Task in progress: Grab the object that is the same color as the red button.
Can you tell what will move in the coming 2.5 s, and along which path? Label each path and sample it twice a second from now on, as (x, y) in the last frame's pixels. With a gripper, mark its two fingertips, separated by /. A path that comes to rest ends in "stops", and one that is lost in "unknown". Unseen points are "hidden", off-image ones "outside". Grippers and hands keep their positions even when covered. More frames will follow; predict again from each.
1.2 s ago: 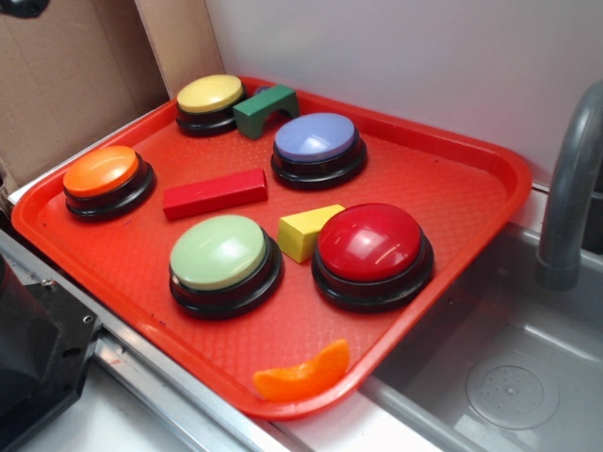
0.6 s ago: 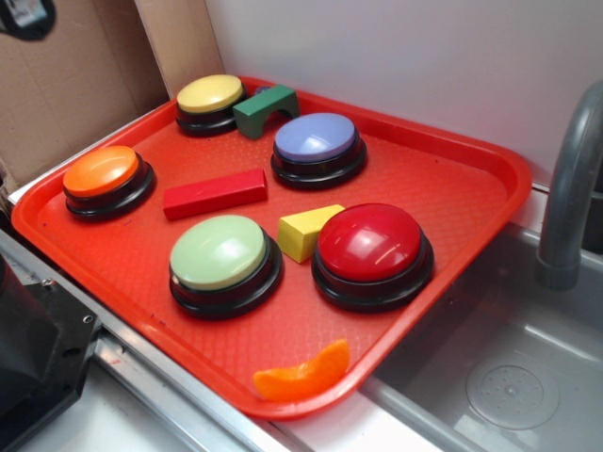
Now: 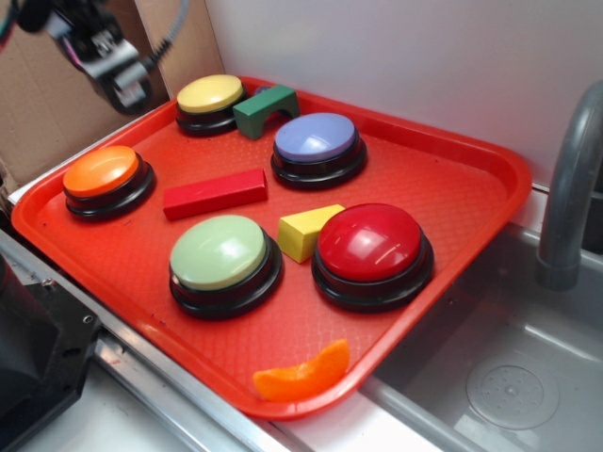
red rectangular block: (216, 195) (216, 195) (216, 194) (217, 194) (196, 166) (169, 130)
robot's right gripper: (109, 76)/(144, 106) (176, 129)/(205, 167) (203, 171)/(230, 207) (210, 178)/(237, 213) (206, 184)/(226, 209) (177, 139)/(206, 152)

